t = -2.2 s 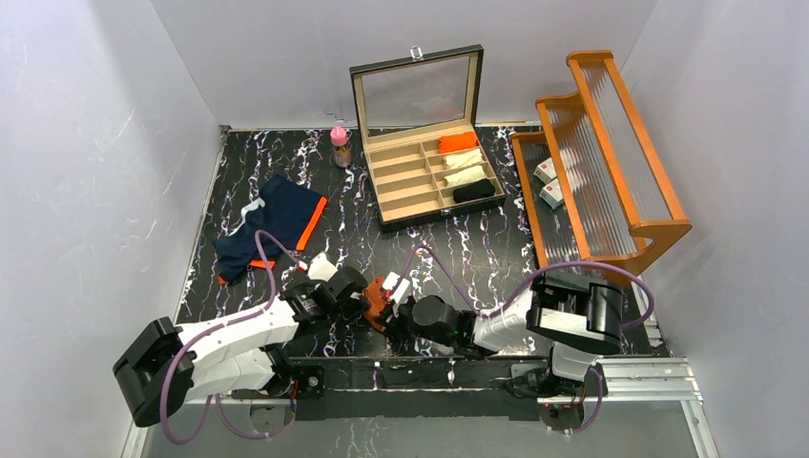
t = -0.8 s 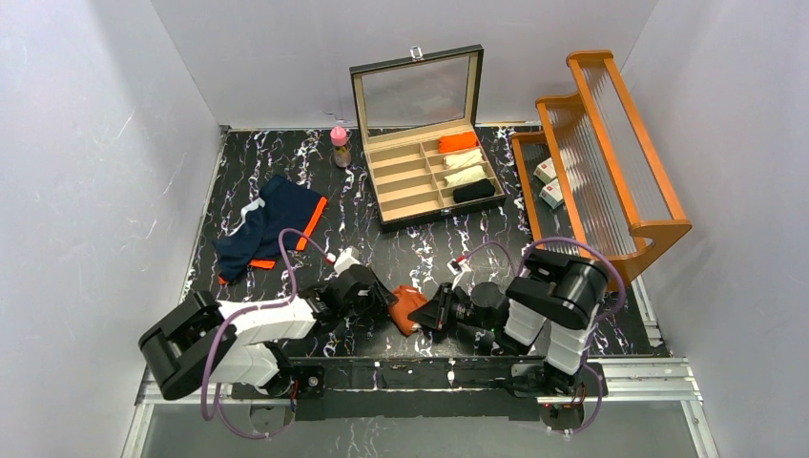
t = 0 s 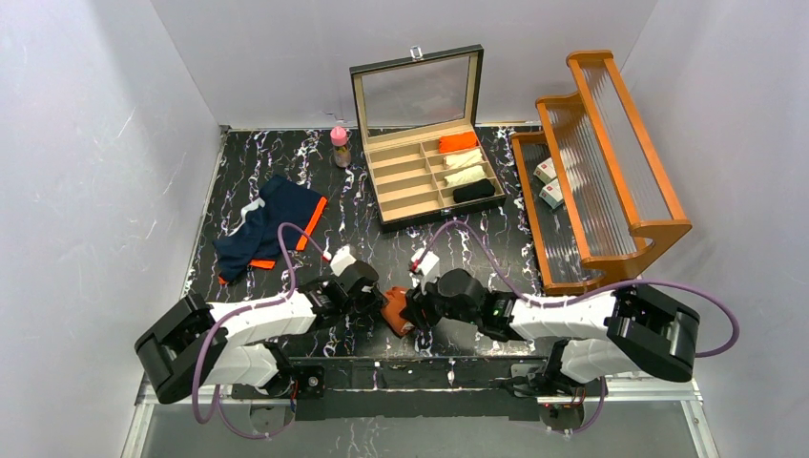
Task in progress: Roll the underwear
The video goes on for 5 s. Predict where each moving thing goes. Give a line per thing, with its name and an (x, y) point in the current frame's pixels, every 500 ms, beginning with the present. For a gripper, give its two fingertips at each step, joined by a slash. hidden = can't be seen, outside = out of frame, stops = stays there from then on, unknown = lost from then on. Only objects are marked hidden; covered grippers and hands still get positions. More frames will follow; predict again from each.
robot's left gripper: (382, 301)/(386, 299) (380, 301)/(383, 299) (370, 302)/(388, 291) (379, 303)/(399, 292) (397, 299)/(403, 296) (389, 298)/(393, 297) (380, 300)/(384, 298) (371, 300)/(388, 293) (380, 304)/(399, 295) (398, 300)/(405, 297) (390, 299)/(395, 297)
robot's right gripper: (400, 312)/(411, 299) (388, 320)/(394, 311) (396, 316)/(398, 315) (410, 311)/(412, 311) (413, 309)/(417, 309) (405, 303)/(417, 294) (393, 318)/(404, 303) (398, 317)/(400, 314) (412, 314)/(414, 314) (412, 312)/(418, 311) (407, 300)/(420, 289)

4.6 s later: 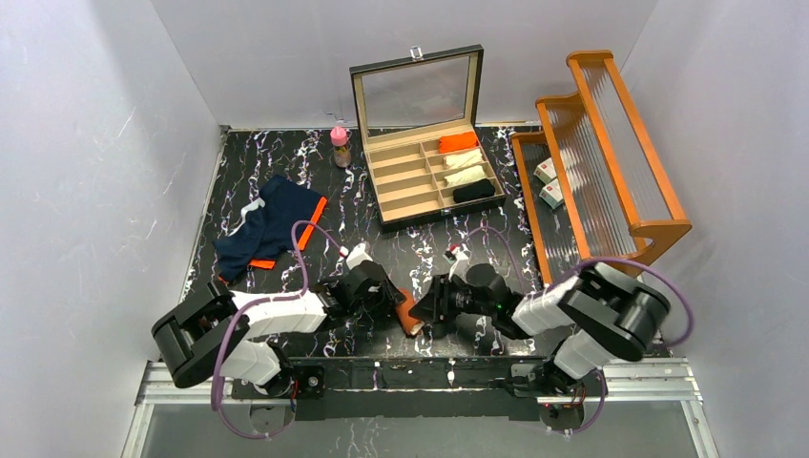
rust-orange underwear: (408, 312) (401, 312) (395, 312) (392, 311) (390, 308) (398, 281) (409, 247) (412, 241) (414, 243) stops
robot's left gripper: (398, 299)/(404, 297) (387, 299)/(392, 296) (382, 300)/(387, 297) (377, 300)/(383, 296) (364, 303)/(385, 289) (345, 295)/(367, 277) (341, 284)/(365, 268) (391, 252)/(411, 234) (408, 243)/(423, 229) (395, 250)/(419, 230) (395, 250)/(420, 230)
robot's right gripper: (410, 309)/(419, 307) (402, 306)/(415, 293) (390, 320)/(402, 303) (388, 322)/(400, 307) (388, 313)/(394, 306) (403, 297)/(409, 291) (416, 253)/(423, 249) (414, 252)/(421, 248) (411, 254)/(417, 249) (420, 252)/(427, 247) (421, 250)/(428, 245)

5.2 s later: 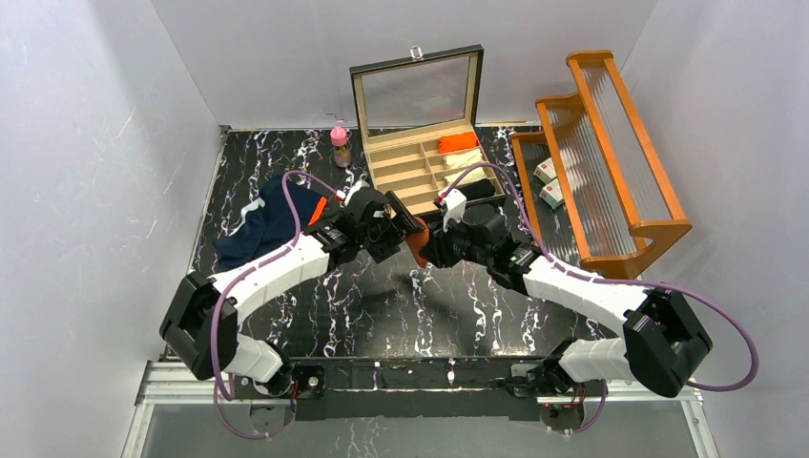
rust-orange underwear: (418, 242) (421, 242) (419, 208) (416, 189) (410, 194) (411, 200) (410, 203) (410, 203) (416, 195) (413, 200) (411, 203)
robot's left gripper: (399, 247)/(423, 226) (419, 237)/(424, 232) (420, 202)/(427, 199) (421, 184)/(427, 186) (417, 189)/(422, 193) (420, 196)/(424, 201) (420, 202)/(423, 208) (417, 207)/(419, 212) (427, 191)/(429, 197) (424, 200)/(426, 204) (417, 203)/(420, 207)
robot's right gripper: (421, 250)/(427, 246) (419, 252)/(425, 247) (418, 249)/(435, 237) (441, 271)/(459, 260) (453, 285)/(470, 275) (456, 287)/(473, 277) stops

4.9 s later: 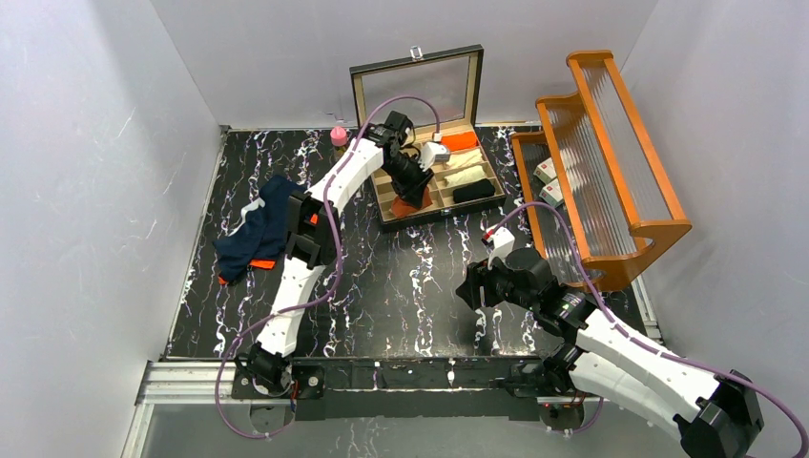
navy underwear with orange trim: (272, 228) (272, 228) (272, 228) (272, 228) (272, 228) (272, 228) (272, 228) (280, 226) (334, 249) (373, 279) (378, 288)
robot's left gripper: (418, 203)/(421, 207) (419, 205)/(421, 210) (416, 190)/(424, 213) (418, 193)/(426, 212) (408, 182)/(421, 196) (264, 198)/(298, 185) (232, 255)/(259, 229) (246, 259)/(256, 250) (327, 266)/(330, 265) (350, 312)/(380, 307) (316, 312)/(354, 300)
robot's right gripper: (457, 289)/(476, 280) (457, 289)/(476, 280) (457, 289)/(476, 280) (457, 289)/(476, 280) (456, 284)/(476, 276) (418, 260)/(437, 251) (401, 264)/(420, 256) (402, 266)/(422, 258) (409, 259)/(429, 251) (418, 260)/(444, 253) (401, 251)/(424, 245)

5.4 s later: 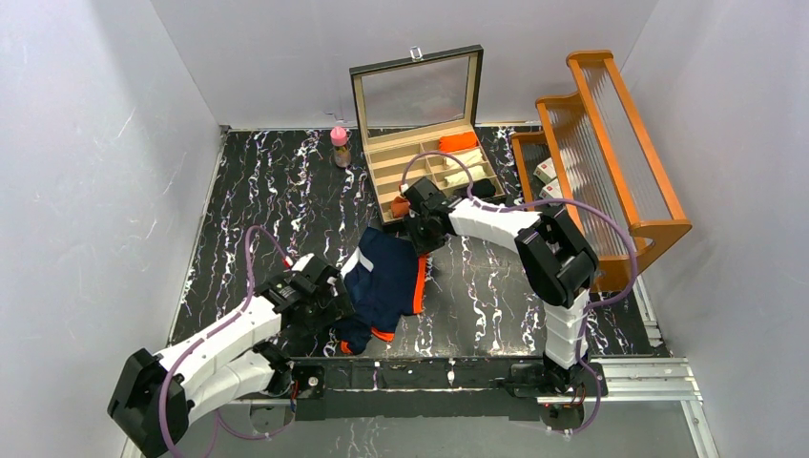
navy underwear with orange trim: (378, 288) (403, 299) (405, 302) (411, 300) (411, 300) (411, 300) (394, 294) (362, 272) (374, 270) (404, 299) (404, 294)
robot's left gripper: (322, 327)/(351, 313) (330, 297)/(332, 296) (317, 275)/(330, 271) (278, 288)/(308, 265) (258, 293)/(280, 260) (252, 292)/(275, 260) (251, 292)/(274, 260) (243, 295)/(266, 262) (253, 285)/(278, 255) (346, 268)/(374, 266) (367, 287)/(387, 292)
robot's right gripper: (417, 255)/(423, 253) (464, 276)/(464, 276) (468, 288)/(492, 287) (396, 265)/(413, 262) (337, 273)/(356, 266) (335, 281)/(348, 275) (344, 273)/(344, 273) (313, 211)/(313, 211) (453, 283)/(453, 283) (448, 275)/(448, 275) (455, 265)/(455, 265)

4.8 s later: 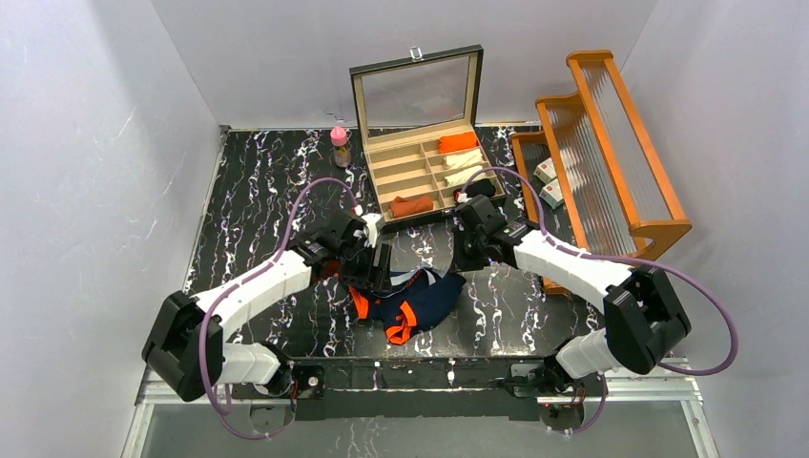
navy underwear with orange trim: (404, 299) (403, 288) (402, 278) (404, 275) (398, 294) (412, 271) (412, 271) (411, 272) (403, 279) (401, 286) (407, 291)
robot's left gripper: (367, 283)/(390, 288) (368, 292)/(383, 295) (370, 274)/(373, 275) (314, 241)/(316, 241) (341, 251)/(344, 251) (318, 239)/(339, 233) (340, 258)/(361, 252) (357, 285)/(375, 279) (345, 307)/(362, 300) (334, 310)/(353, 302) (332, 309)/(352, 301)
robot's right gripper: (453, 269)/(453, 269) (457, 266)/(457, 266) (453, 255)/(453, 255) (465, 256)/(465, 256) (452, 249)/(452, 249) (455, 217)/(475, 213) (454, 229)/(461, 230) (469, 287)/(470, 288) (473, 316)/(475, 317) (452, 272)/(454, 272) (468, 298)/(470, 298)

